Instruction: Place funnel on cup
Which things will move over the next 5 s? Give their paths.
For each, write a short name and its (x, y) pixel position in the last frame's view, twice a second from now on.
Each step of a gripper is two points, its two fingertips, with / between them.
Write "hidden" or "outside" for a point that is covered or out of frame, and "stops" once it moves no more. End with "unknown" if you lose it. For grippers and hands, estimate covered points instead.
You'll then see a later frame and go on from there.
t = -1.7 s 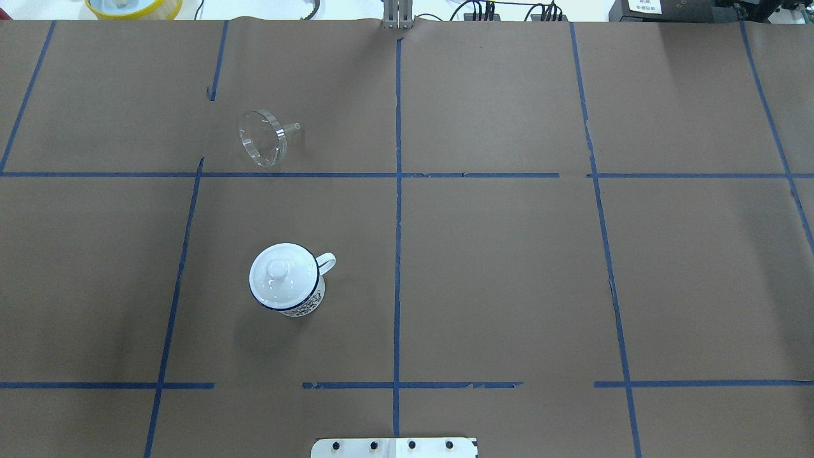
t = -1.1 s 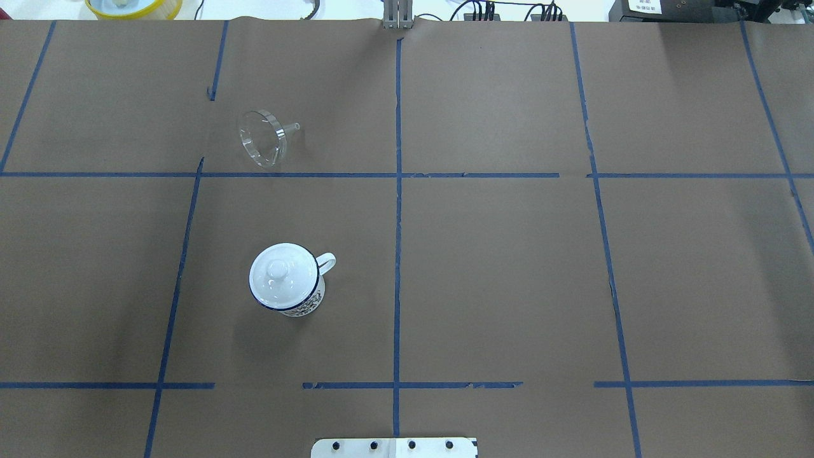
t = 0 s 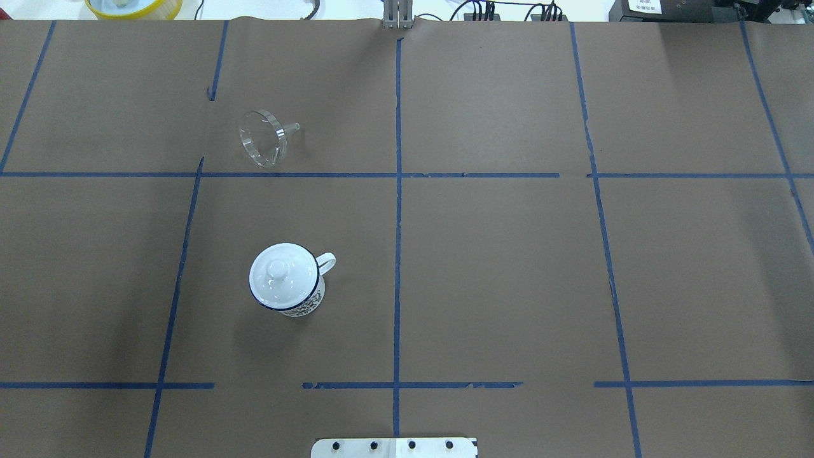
white round lid: (282, 276) (282, 276) (282, 276) (282, 276) (282, 276) (282, 276) (282, 276) (282, 276) (281, 274) (269, 261) (216, 254)
robot's left gripper: outside outside (18, 136)/(69, 113) (171, 183)/(214, 148) (234, 228)/(276, 189) (252, 273)/(292, 232) (260, 282)/(295, 243) (264, 285)/(296, 249) (271, 285)/(295, 257) (262, 266)/(276, 249) (195, 253)/(211, 236)

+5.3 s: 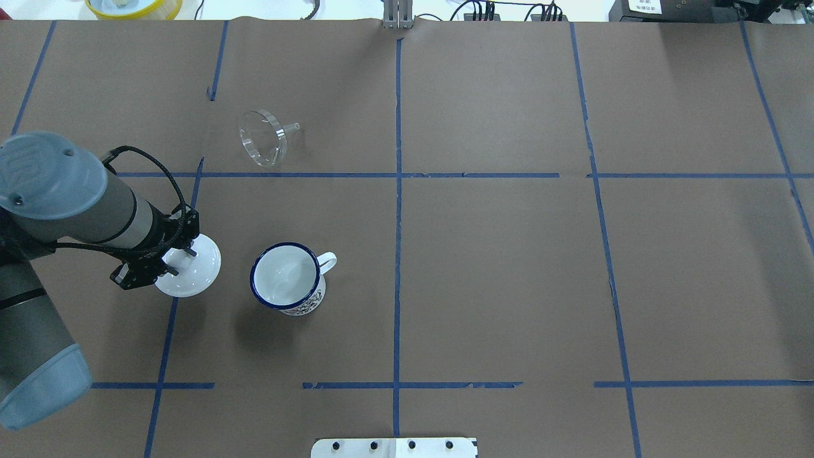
white round lid: (187, 265) (201, 268) (214, 265) stops
robot's left gripper: (178, 268)/(193, 252) (193, 273)/(206, 258) (194, 278)/(212, 256) (179, 265)/(211, 223) (202, 183)/(218, 135) (242, 134)/(248, 87) (253, 127)/(255, 80) (262, 126)/(265, 82) (268, 111)/(269, 96) (268, 86)/(268, 84) (275, 97)/(275, 95)

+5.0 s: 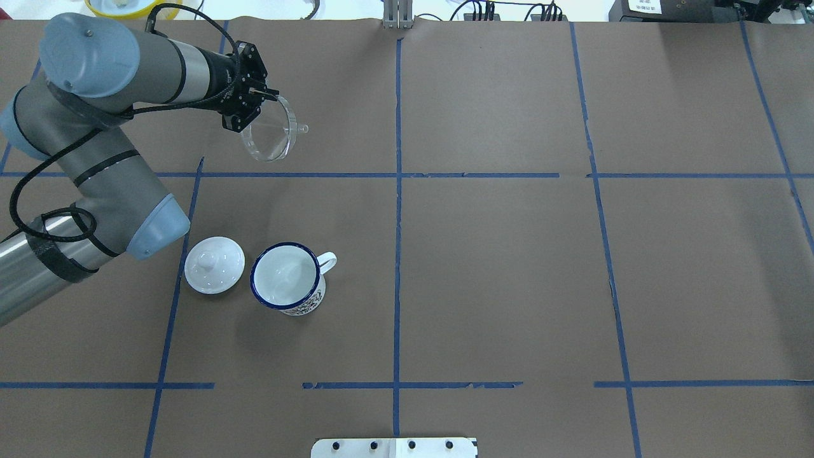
clear glass funnel: (271, 127) (269, 184) (267, 240) (268, 258) (279, 271) stops
robot's left gripper: (275, 97)/(275, 95) (288, 148)/(289, 146) (285, 208)/(286, 206) (284, 228)/(285, 227) (294, 248)/(295, 247) (298, 251)/(299, 250) (298, 249)/(300, 247) (299, 247)/(300, 246) (285, 253)/(311, 227) (185, 183)/(236, 156) outside/(46, 151)

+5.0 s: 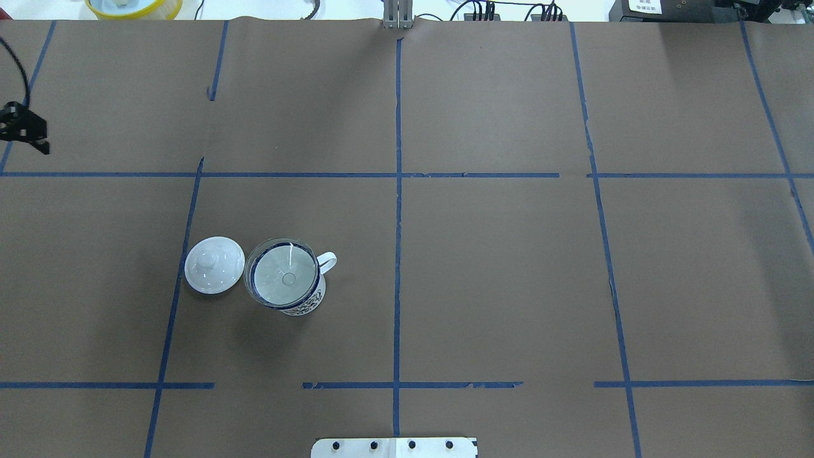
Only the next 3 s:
robot's left gripper: outside/(46, 151) outside outside stops

